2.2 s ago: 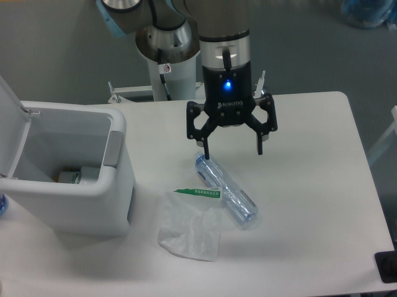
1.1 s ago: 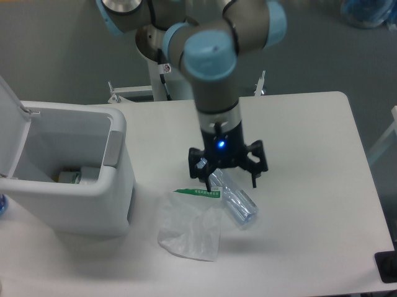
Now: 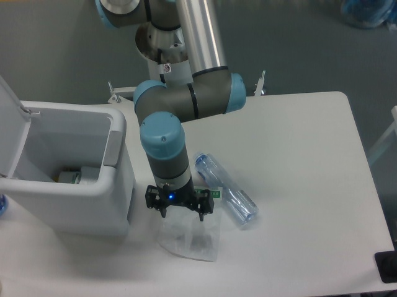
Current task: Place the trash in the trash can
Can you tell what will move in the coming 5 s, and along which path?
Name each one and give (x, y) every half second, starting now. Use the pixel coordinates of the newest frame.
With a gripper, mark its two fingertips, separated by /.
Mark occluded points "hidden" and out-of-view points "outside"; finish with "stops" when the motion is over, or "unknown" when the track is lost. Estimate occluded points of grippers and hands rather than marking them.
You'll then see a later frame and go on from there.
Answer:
white plastic bag with green strip: (192, 223) (192, 223) (192, 223) (192, 223) (192, 223) (192, 223) (196, 225) (201, 233) (205, 242) (211, 244) (211, 217)
gripper: (199, 218)/(164, 215) (195, 218)/(161, 214) (193, 221)/(160, 215) (193, 223)/(160, 217) (191, 222)/(159, 216) (192, 225)/(160, 219) (190, 225)/(168, 222) (181, 223)/(181, 223) (199, 225)/(199, 225) (201, 228)/(201, 228) (213, 185)/(213, 185)

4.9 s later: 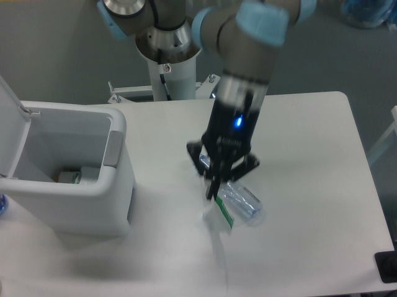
white plastic bag with green strip: (218, 227) (184, 183) (87, 136) (41, 116) (43, 129) (57, 155) (57, 160) (51, 160) (47, 151) (71, 173) (76, 181)
gripper: (209, 198)/(209, 198) (182, 139)/(182, 139) (80, 80)/(80, 80) (33, 63)/(33, 63) (55, 98)/(55, 98) (70, 132)/(70, 132) (69, 140)/(69, 140) (59, 143)/(59, 143) (78, 135)/(37, 111) (105, 127)/(57, 105) (126, 114)/(73, 94)

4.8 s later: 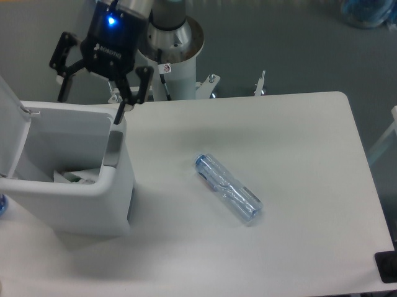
gripper: (115, 123)/(65, 102) (216, 106)/(164, 97) (284, 143)/(250, 151) (284, 168)/(256, 180) (270, 191)/(243, 205) (268, 199)/(241, 212) (267, 201)/(239, 214) (266, 203)/(238, 216) (265, 207)/(241, 218) stops

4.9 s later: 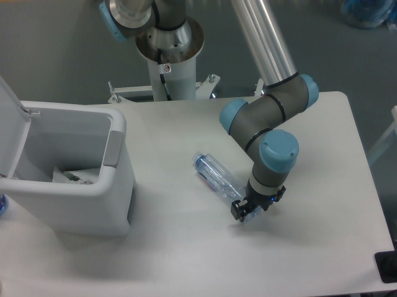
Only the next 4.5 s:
clear plastic bottle: (228, 188) (228, 186) (230, 185) (231, 185) (234, 184) (249, 185) (246, 182) (199, 148) (135, 141) (72, 156)
gripper: (264, 208)/(242, 219) (263, 209)/(242, 218) (264, 208)/(243, 218) (265, 208)/(245, 218) (267, 208)/(247, 217) (289, 204)/(264, 214) (291, 197)/(254, 207) (242, 152)/(195, 161) (156, 152)/(107, 156) (84, 177)/(40, 175)

